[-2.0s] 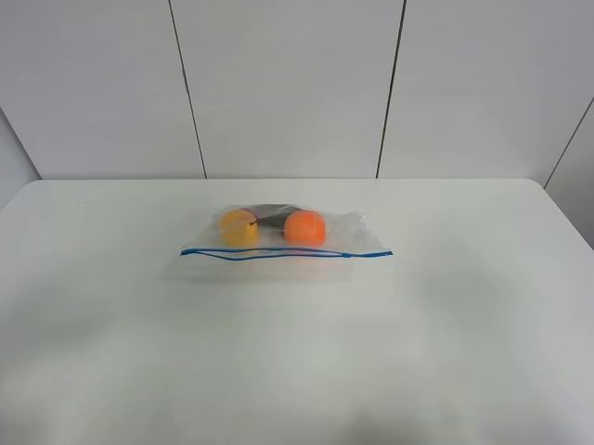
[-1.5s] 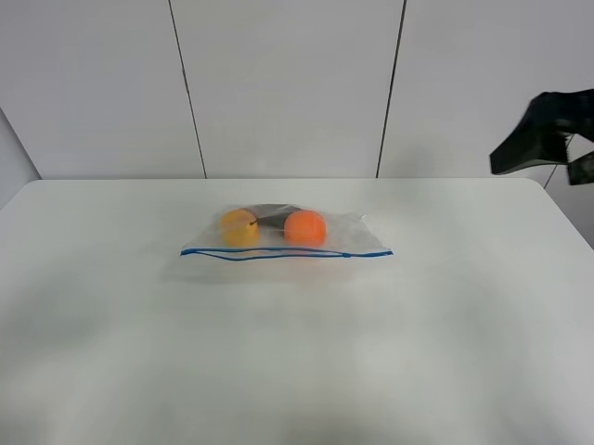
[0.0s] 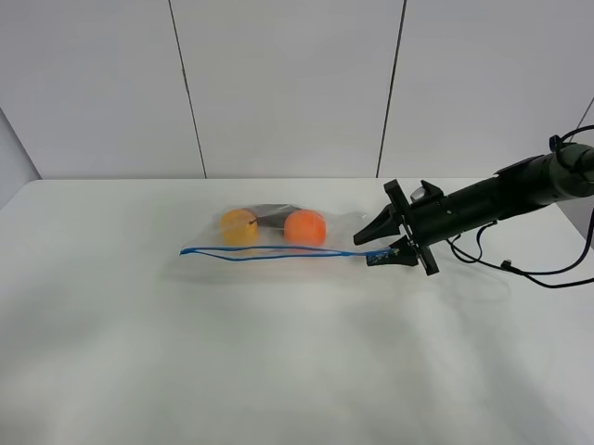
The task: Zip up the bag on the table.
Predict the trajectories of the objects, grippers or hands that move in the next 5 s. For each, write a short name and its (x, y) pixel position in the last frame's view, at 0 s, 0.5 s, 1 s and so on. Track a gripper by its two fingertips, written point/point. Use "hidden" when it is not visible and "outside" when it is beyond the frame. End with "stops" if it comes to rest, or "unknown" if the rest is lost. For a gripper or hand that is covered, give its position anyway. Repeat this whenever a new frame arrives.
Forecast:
right gripper: (355, 241)/(367, 261) (355, 247)/(363, 260) (356, 248)/(362, 260) (357, 252)/(361, 260) (357, 252)/(360, 258) (354, 243)/(356, 249) (354, 243)/(356, 249) (353, 240)/(355, 246) stops

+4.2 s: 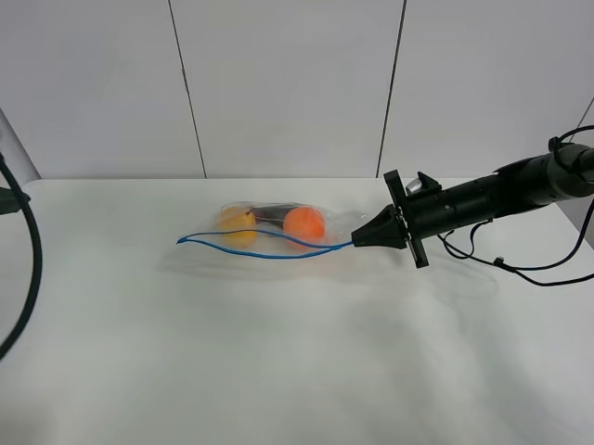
left gripper: outside outside (283, 187)/(291, 256) (315, 213)/(322, 267) (337, 220)/(334, 265) (341, 231)/(337, 260) (343, 239)/(338, 253) (337, 245)/(337, 249) (336, 244)/(335, 249) (320, 241)/(320, 246) (254, 227)/(254, 231)

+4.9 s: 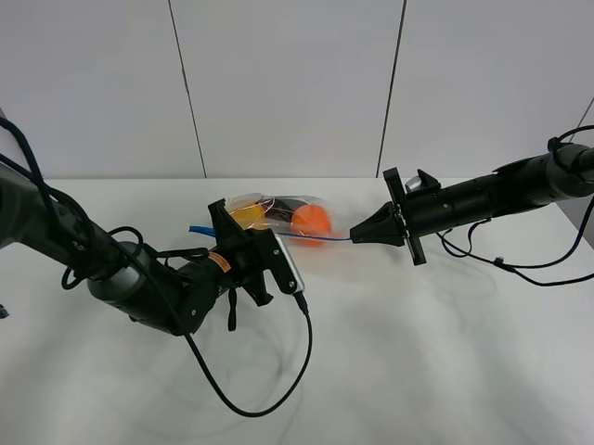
left gripper: (260, 230)/(260, 234) (221, 214)/(221, 218) (206, 209)/(206, 212) (190, 198)/(197, 215) (163, 188)/(187, 226) (110, 204)/(157, 216) (110, 241)/(154, 241) (88, 253)/(144, 245) (25, 269)/(89, 262) outside outside

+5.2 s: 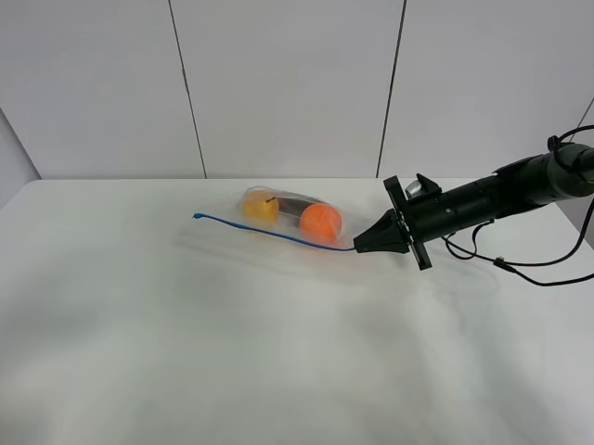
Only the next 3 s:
right gripper: (354, 244)/(356, 250) (365, 234)/(383, 251) (427, 217)/(475, 226) (478, 227)/(536, 226) (546, 355)/(592, 358) (590, 378)/(592, 382) outside

